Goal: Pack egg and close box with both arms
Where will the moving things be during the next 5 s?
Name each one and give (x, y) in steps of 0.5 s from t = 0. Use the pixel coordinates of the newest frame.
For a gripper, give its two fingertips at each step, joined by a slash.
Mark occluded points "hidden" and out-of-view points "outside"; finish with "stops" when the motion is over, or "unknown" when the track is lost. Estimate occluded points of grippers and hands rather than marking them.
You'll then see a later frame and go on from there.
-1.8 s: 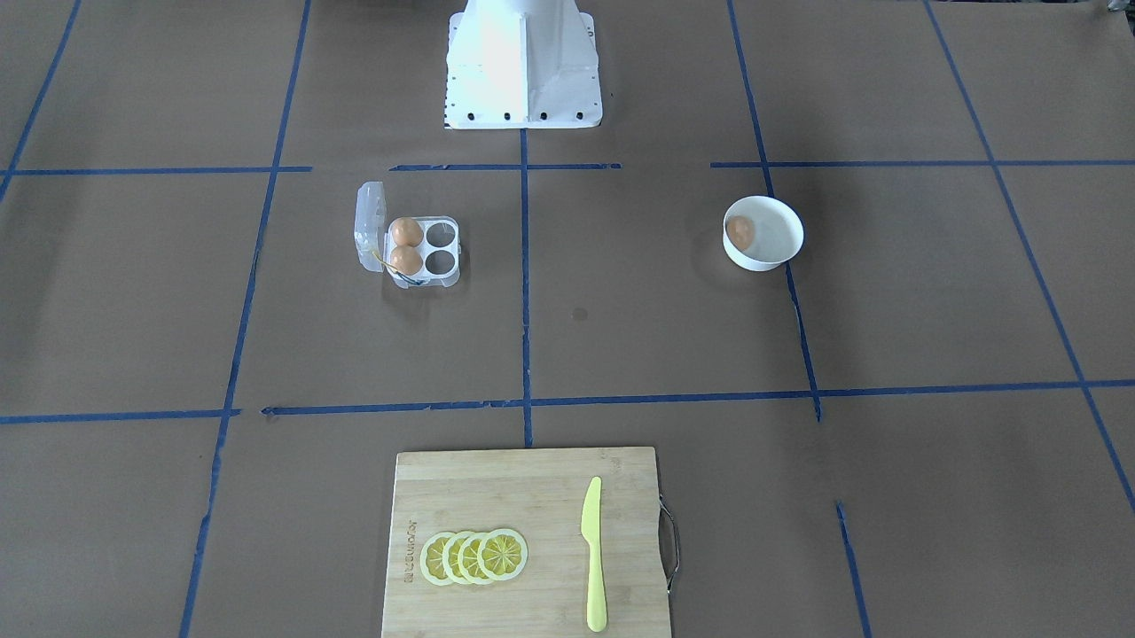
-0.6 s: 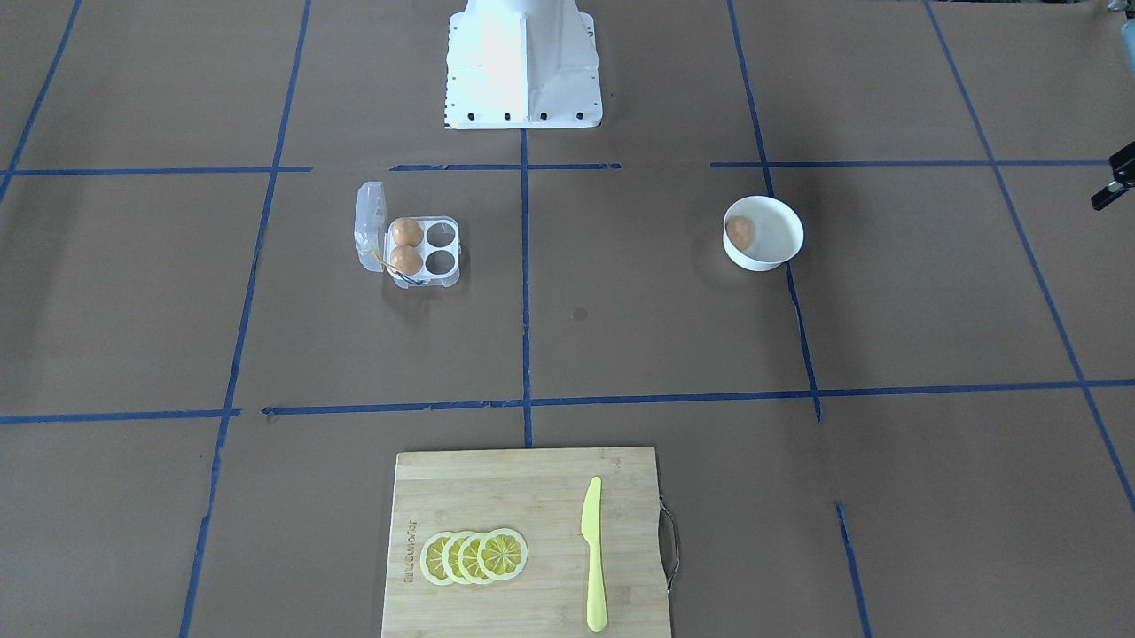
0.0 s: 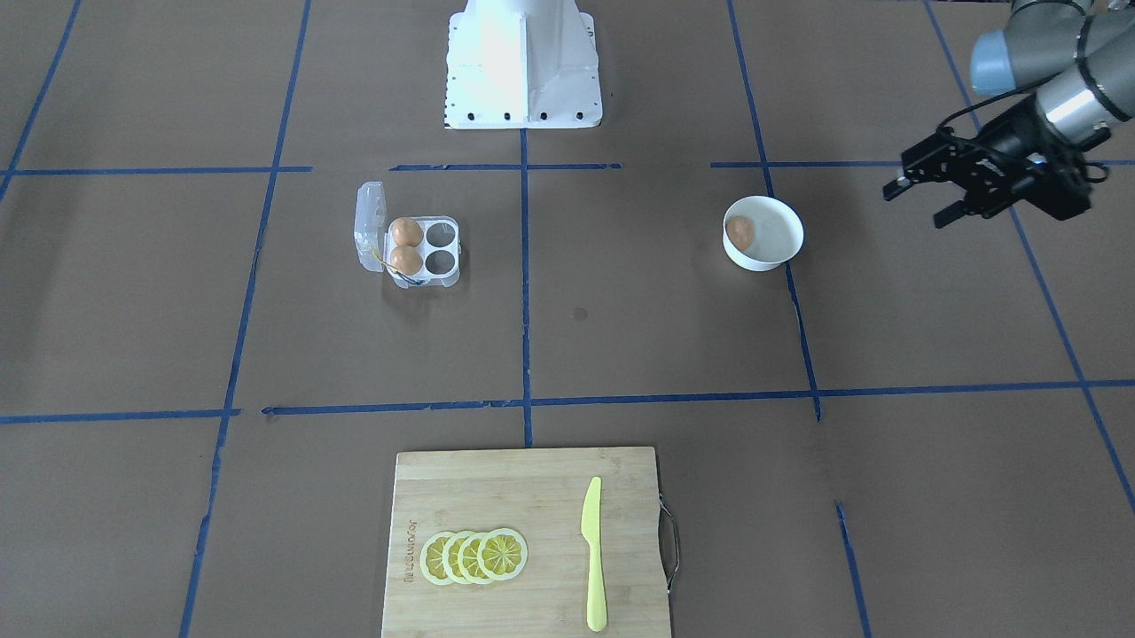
robot's left gripper: (934, 225)/(887, 199) (856, 216)/(814, 199) (807, 220)/(773, 211) (784, 231)/(751, 223) (774, 236)/(741, 229) (765, 238)/(732, 231) (758, 242)/(727, 236) (758, 242)/(727, 236) (754, 243)/(728, 238) (753, 239)/(731, 235) (757, 234)/(736, 229)

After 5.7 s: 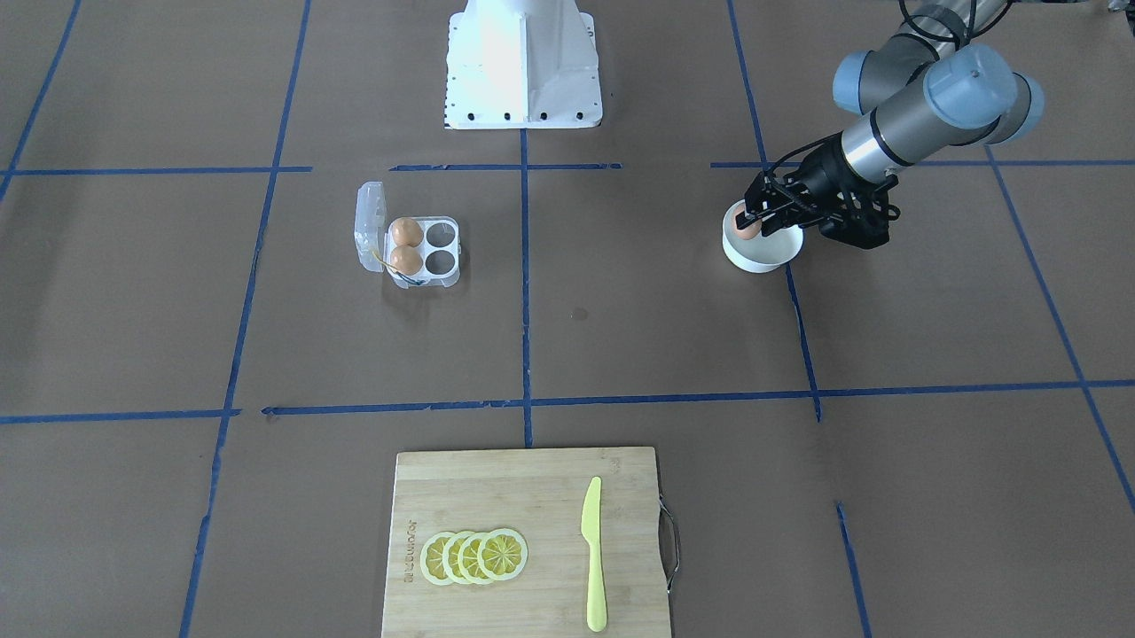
brown egg: (748, 227) (653, 230) (558, 233) (463, 235) (449, 234) (441, 233) stops
robot's left gripper: (759, 233)/(737, 227) (680, 252)/(656, 244) (539, 257)/(512, 247) (469, 246)/(441, 235) (450, 246)/(423, 235) (449, 245)/(422, 234) (447, 241)/(422, 231) (454, 242)/(415, 226) (472, 255)/(425, 235) (588, 270)/(544, 247) (763, 301)/(718, 273)
robot's right gripper: outside outside outside outside outside outside outside outside outside outside (85, 276)/(30, 288)

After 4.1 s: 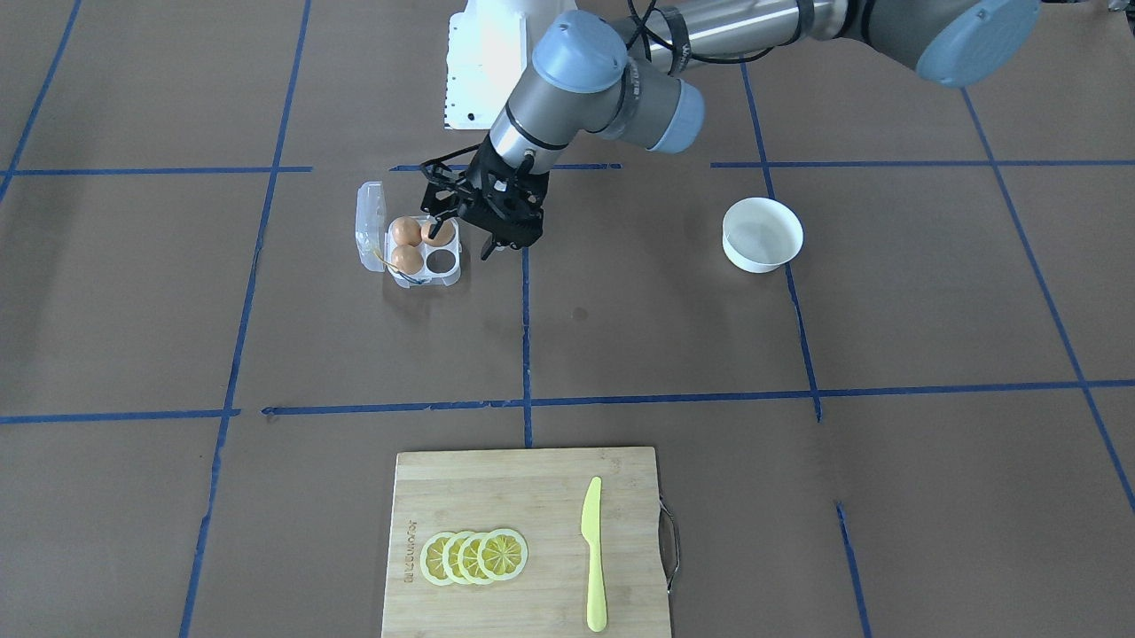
robot's left gripper: (479, 257)/(432, 237) (605, 274)/(561, 250) (778, 303)/(733, 274) (895, 315)/(848, 284) (913, 317)/(865, 286) (925, 319)/(877, 288) (1042, 333)/(988, 302) outside outside outside outside
robot's right gripper: outside outside (106, 276)/(51, 288) (319, 257)/(268, 267) (478, 211)/(422, 218) (476, 196)/(416, 202) (298, 254)/(233, 252) outside outside outside outside

